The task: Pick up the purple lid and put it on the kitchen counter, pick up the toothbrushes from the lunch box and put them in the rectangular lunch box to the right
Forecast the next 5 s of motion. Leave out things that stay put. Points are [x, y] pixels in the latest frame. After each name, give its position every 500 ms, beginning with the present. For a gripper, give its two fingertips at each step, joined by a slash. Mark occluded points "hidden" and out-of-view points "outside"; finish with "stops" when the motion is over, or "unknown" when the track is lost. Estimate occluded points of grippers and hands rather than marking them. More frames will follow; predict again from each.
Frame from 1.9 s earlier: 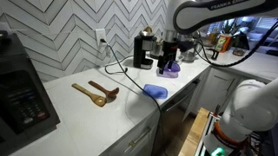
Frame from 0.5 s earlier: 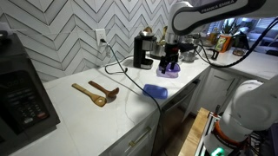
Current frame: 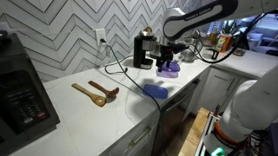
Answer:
gripper: [167, 68]/[160, 72] [165, 63]/[159, 71] [164, 63]/[158, 71] [162, 62]/[156, 70] [163, 65]/[157, 74] [164, 66]/[159, 74] [162, 67]/[157, 74] [162, 68]/[159, 73] [164, 67]/[160, 71] [164, 68]/[162, 69] [165, 66]/[164, 67]

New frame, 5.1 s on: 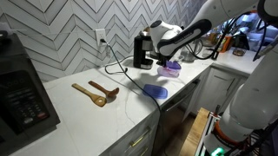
purple lid: [171, 65] [172, 64] [165, 60] [158, 56] [153, 65] [147, 73] [146, 76] stops
gripper: [165, 66]/[164, 67] [166, 60]/[166, 61] [166, 53]/[166, 54] [153, 49]/[152, 51] [143, 61]/[142, 63] [144, 65]/[142, 70] [158, 57]/[154, 67] [164, 58]/[160, 68] [174, 61]/[167, 69] [177, 67]/[167, 71] [178, 68]/[168, 69]

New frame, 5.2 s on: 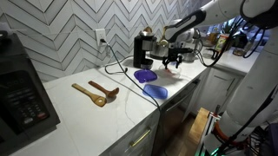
red and white toothbrushes: [169, 73] [169, 73] [170, 72] [171, 70] [172, 66] [175, 62] [179, 56] [181, 53] [182, 52] [179, 52] [177, 55]
gripper: [176, 68]/[167, 69] [175, 71]/[166, 72] [172, 74]/[168, 74] [171, 71]/[169, 71] [171, 67]/[169, 68] [174, 63]/[172, 63] [179, 57]/[177, 57] [182, 54]/[180, 54] [182, 53]/[180, 53] [179, 53]/[178, 53] [179, 57]/[177, 56]

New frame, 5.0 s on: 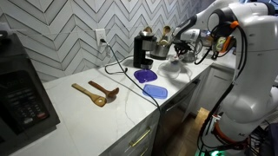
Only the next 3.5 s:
gripper: [179, 57]/[177, 56] [177, 58]/[176, 57] [177, 58]/[175, 58] [178, 58]/[174, 57] [182, 53]/[173, 51] [190, 47]/[180, 45] [201, 43]/[190, 41] [208, 42]/[196, 41]

